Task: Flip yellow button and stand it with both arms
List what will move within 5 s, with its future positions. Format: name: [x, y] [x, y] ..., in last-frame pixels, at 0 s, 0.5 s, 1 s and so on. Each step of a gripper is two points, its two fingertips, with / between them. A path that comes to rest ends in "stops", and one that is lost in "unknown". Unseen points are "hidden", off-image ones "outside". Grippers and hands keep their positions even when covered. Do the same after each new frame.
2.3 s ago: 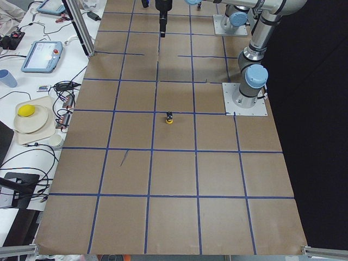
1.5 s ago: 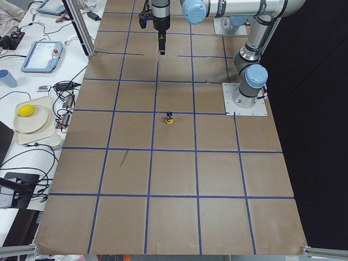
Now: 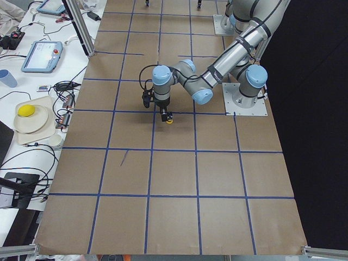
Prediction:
yellow push button with black body: [170, 118] [170, 118] [170, 118] [169, 117] [165, 103] [161, 89] [158, 78] hidden hidden hidden hidden
robot's left gripper: [165, 122]/[163, 109] [168, 123]/[166, 111] [169, 123]/[167, 111] [169, 122]/[168, 113] [168, 119]/[167, 113] [162, 108]/[161, 102] [156, 72]/[156, 65] [157, 36]/[157, 29] [156, 4]/outside outside outside

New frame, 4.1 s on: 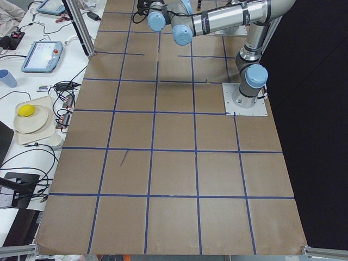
robot's left gripper: [156, 2]/outside outside outside outside outside outside outside outside [158, 2]/outside [156, 16]/outside [152, 33]/[152, 17]

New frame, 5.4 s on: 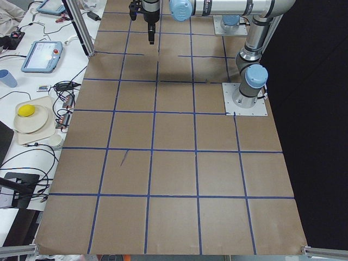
robot's left gripper: [151, 45]/[151, 32] [152, 49]/[152, 38] [155, 39]/[155, 29] [158, 40]/[157, 29] [164, 48]/[162, 36] [165, 47]/[163, 35] [166, 47]/[163, 35] [165, 45]/[163, 33] [168, 49]/[165, 37] stops
robot's right gripper: outside outside outside outside outside [174, 0]/outside [172, 2]/[168, 0] [172, 2]/[167, 1] [174, 2]/outside outside outside

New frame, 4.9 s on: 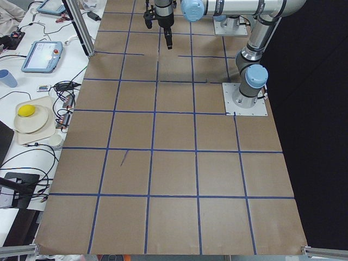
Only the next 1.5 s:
robot's left gripper: [170, 50]/[167, 38] [170, 47]/[168, 36] [171, 44]/[169, 33] [171, 43]/[169, 31]

